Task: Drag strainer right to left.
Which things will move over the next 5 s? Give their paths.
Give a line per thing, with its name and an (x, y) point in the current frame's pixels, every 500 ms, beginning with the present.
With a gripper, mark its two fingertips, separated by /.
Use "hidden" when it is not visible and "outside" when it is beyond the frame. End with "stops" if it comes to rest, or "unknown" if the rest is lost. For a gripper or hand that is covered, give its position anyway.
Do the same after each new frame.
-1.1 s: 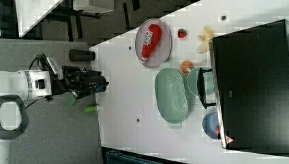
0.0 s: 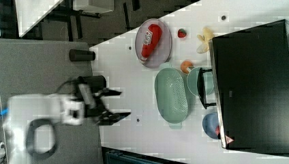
green oval strainer: (172, 95) (172, 95) (172, 95) (168, 95) (163, 94) (158, 96) (150, 101) (141, 102) (133, 103) (125, 104) (120, 105)
black robot gripper: (122, 93)/(131, 113) (141, 90)/(147, 110) (159, 87)/(164, 106) (161, 87)/(164, 105) (157, 88)/(160, 105) (152, 90)/(155, 107) (146, 94)/(148, 110) (139, 94)/(141, 110) (132, 94)/(134, 110) (125, 96)/(128, 111) (120, 98)/(121, 112)

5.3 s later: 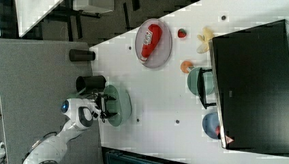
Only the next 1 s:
black robot gripper: (116, 99)/(117, 113) (107, 90)/(114, 106) (97, 81)/(111, 99)

